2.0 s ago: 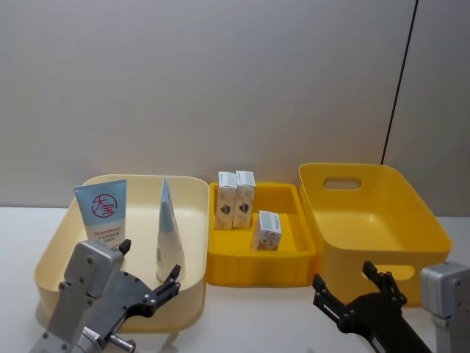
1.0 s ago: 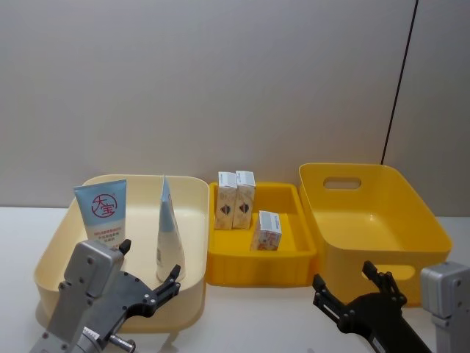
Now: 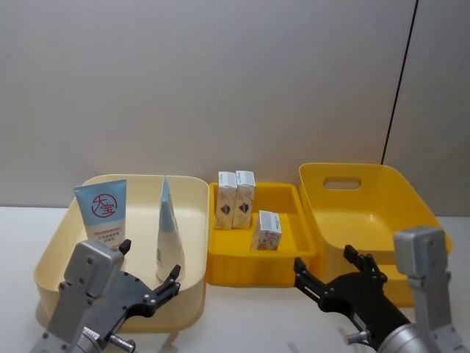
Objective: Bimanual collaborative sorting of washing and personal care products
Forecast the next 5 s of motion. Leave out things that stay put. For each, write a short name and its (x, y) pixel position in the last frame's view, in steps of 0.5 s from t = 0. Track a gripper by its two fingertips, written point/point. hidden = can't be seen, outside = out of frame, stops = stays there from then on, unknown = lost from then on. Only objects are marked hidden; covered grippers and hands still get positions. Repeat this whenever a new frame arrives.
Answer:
robot's right gripper: (298, 263)/(347, 249) (289, 261)/(338, 251) (280, 266)/(329, 261) (263, 250)/(311, 246) (263, 242)/(312, 240) (263, 237)/(310, 234) (257, 229)/(302, 226) (251, 232)/(295, 229) (243, 227)/(285, 225) (247, 224)/(274, 223) (250, 223)/(269, 222)

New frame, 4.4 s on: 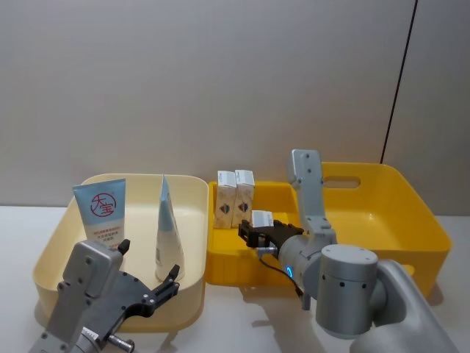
small patterned carton: (261, 232) (259, 231) (256, 230) (271, 209) (298, 175) (324, 141) (343, 160) (352, 241) (391, 271) stops
robot's left gripper: (128, 241)/(175, 266) (128, 241)/(175, 266) (128, 241)/(175, 266) (128, 241)/(175, 266) (128, 241)/(175, 266) (128, 241)/(175, 266) (128, 241)/(175, 266) (128, 241)/(175, 266) (128, 241)/(175, 266) (133, 212)/(181, 239) (145, 199)/(191, 224)
robot's right gripper: (246, 224)/(276, 223) (251, 223)/(269, 223) (250, 223)/(269, 222) (249, 209)/(268, 208) (254, 158)/(274, 157) (305, 108)/(327, 106) (336, 131)/(357, 130) (322, 159)/(353, 157) (313, 168)/(357, 165) stops

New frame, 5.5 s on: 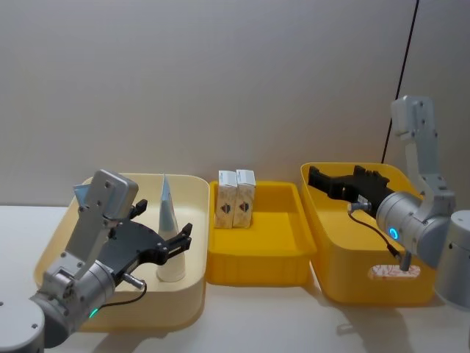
blue and white tube: (170, 234) (170, 234) (170, 234) (171, 233) (170, 231) (166, 232) (164, 232) (164, 231) (164, 231) (164, 216) (167, 184)
robot's left gripper: (144, 201)/(188, 225) (139, 203)/(181, 225) (138, 205)/(178, 224) (145, 199)/(184, 218) (153, 198)/(183, 213) (162, 202)/(174, 208) (163, 203)/(172, 207) (163, 203)/(172, 207) (163, 203)/(172, 207) (163, 191)/(172, 196) (169, 154)/(178, 160)

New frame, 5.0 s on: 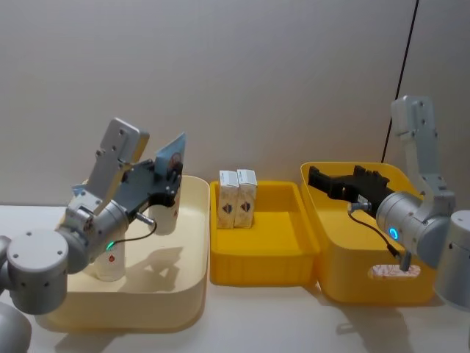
blue and white tube: (167, 187) (174, 149) (183, 130) (195, 127) (205, 133) (207, 138) (207, 141) (210, 144) (211, 147) (209, 147) (207, 148)
robot's left gripper: (168, 158)/(178, 163) (174, 120)/(184, 126) (184, 99)/(194, 104) (195, 97)/(205, 103) (208, 104)/(217, 110) (210, 108)/(220, 114) (210, 111)/(219, 117) (213, 113)/(223, 120) (214, 116)/(224, 122) stops
robot's right gripper: (312, 171)/(356, 168) (305, 173)/(349, 167) (283, 182)/(323, 169) (260, 191)/(298, 172) (228, 193)/(264, 165) (191, 208)/(221, 172) (192, 208)/(221, 171) (200, 203)/(231, 168) (194, 190)/(227, 158) (191, 185)/(225, 156) (187, 180)/(222, 153)

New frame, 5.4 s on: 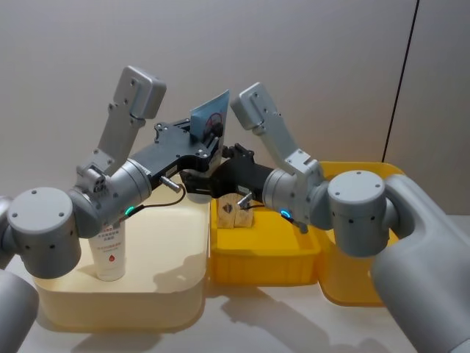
blue and white tube: (205, 149) (203, 149) (202, 149) (200, 149) (200, 149) (200, 150) (224, 144) (264, 134) (304, 124) (349, 118) (371, 127)
robot's left gripper: (209, 118)/(219, 124) (207, 117)/(216, 123) (206, 117)/(215, 123) (206, 117)/(215, 123) (206, 117)/(215, 123) (206, 117)/(215, 123) (200, 111)/(225, 127) (191, 107)/(232, 132) stops
robot's right gripper: (183, 175)/(218, 149) (173, 176)/(207, 150) (174, 172)/(198, 154) (174, 171)/(195, 155) (175, 170)/(194, 156) (175, 170)/(194, 156) (176, 171)/(194, 157) (209, 159)/(228, 146) (275, 141)/(295, 129) (333, 132)/(354, 120) (356, 145)/(376, 135)

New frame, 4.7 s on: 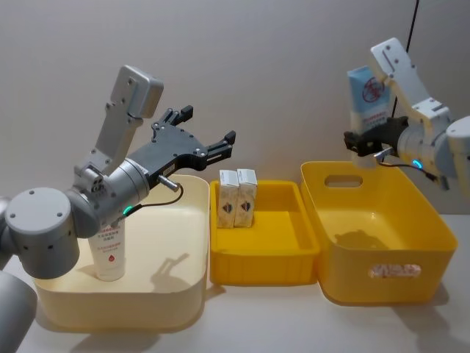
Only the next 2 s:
blue and white tube: (369, 117) (372, 133) (364, 153) (349, 181) (320, 194)
robot's right gripper: (349, 135)/(370, 124) (354, 155)/(373, 145) (345, 174)/(363, 166) (338, 183)/(369, 169) (337, 185)/(370, 171)

